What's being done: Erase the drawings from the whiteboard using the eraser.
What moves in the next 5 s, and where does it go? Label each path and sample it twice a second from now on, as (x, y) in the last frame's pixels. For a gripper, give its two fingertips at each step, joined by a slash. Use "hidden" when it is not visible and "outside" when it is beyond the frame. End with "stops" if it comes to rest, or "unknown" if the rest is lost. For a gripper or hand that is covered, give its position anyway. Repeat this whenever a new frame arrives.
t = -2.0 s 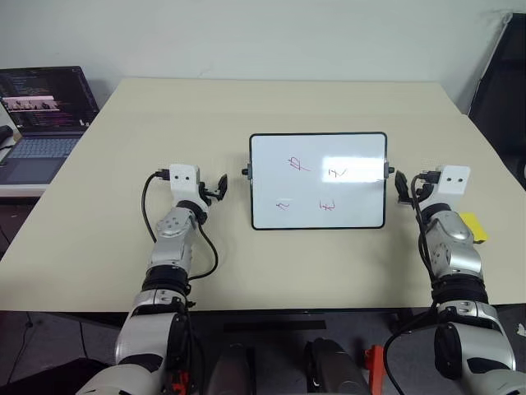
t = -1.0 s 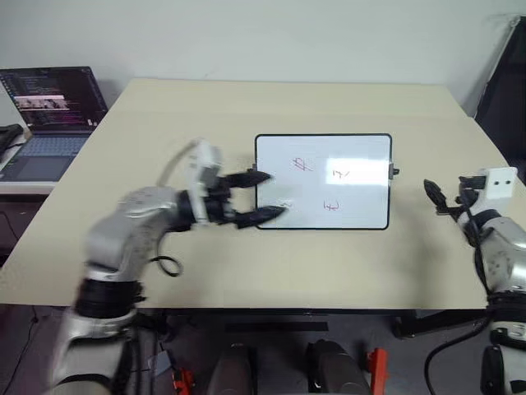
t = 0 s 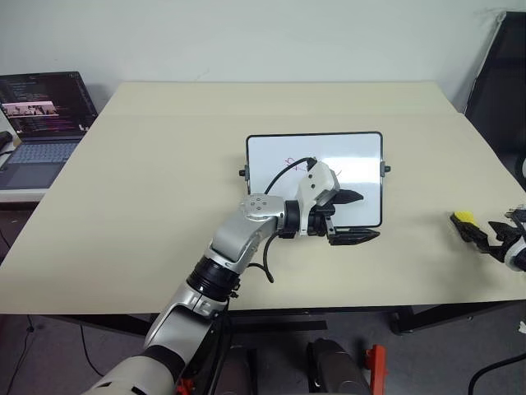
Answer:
yellow and black eraser: (467, 226) (467, 226) (466, 159) (312, 173) (284, 186) (277, 213) (288, 218) (390, 168) (414, 180) (370, 161) (314, 137)
left gripper: (380, 234)/(364, 197) (373, 234)/(357, 199) (332, 216)/(316, 184) (253, 245)/(236, 215) (239, 248)/(219, 219) (240, 242)/(220, 212) (245, 237)/(226, 207) (247, 221)/(228, 190) (242, 215)/(224, 183) (240, 213)/(223, 182) (238, 211)/(220, 181)
right gripper: (455, 219)/(488, 221) (460, 225)/(477, 224) (456, 165)/(479, 158) (303, 180)/(318, 167) (277, 193)/(287, 181) (274, 220)/(280, 207) (285, 225)/(292, 211) (378, 176)/(398, 162) (400, 188)/(420, 174) (358, 169)/(376, 156) (304, 145)/(321, 132)

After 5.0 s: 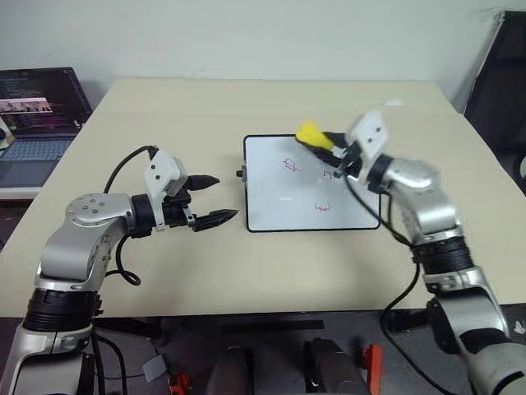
yellow and black eraser: (314, 137) (295, 154) (281, 186) (322, 190) (407, 184) (409, 180) (411, 176) (366, 165) (334, 182) (322, 193) (362, 188)
left gripper: (238, 211)/(220, 181) (235, 215)/(217, 185) (234, 215)/(215, 186) (234, 215)/(216, 184) (234, 213)/(216, 181) (235, 211)/(218, 178) (237, 208)/(219, 175) (242, 210)/(225, 178) (246, 213)/(229, 181) stops
right gripper: (304, 145)/(321, 132) (287, 161)/(301, 148) (276, 194)/(285, 180) (313, 199)/(327, 184) (394, 193)/(413, 177) (396, 188)/(415, 174) (398, 184)/(417, 170) (357, 173)/(373, 159) (329, 189)/(339, 175) (319, 201)/(326, 187) (355, 196)/(367, 182)

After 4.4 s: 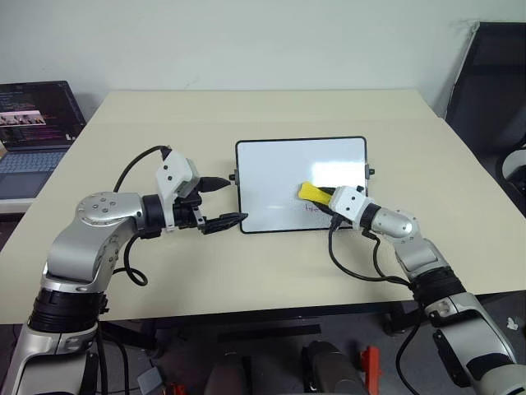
yellow and black eraser: (314, 194) (354, 189) (394, 184) (397, 181) (359, 180) (321, 201) (328, 217) (338, 210) (373, 165) (436, 176) (451, 207)
left gripper: (248, 215)/(232, 183) (248, 214)/(231, 181) (247, 213)/(230, 180) (247, 213)/(231, 180) (249, 214)/(232, 181) (249, 216)/(233, 184) (248, 218)/(233, 186) (251, 217)/(235, 185) (261, 216)/(245, 183) (293, 223)/(279, 188) (301, 228)/(289, 193)
right gripper: (311, 202)/(318, 188) (347, 197)/(359, 183) (383, 193)/(400, 178) (386, 190)/(403, 175) (352, 187)/(365, 174) (319, 208)/(326, 195) (325, 225)/(332, 211) (334, 217)/(341, 204) (369, 176)/(384, 162) (432, 182)/(449, 176) (444, 203)/(465, 201)

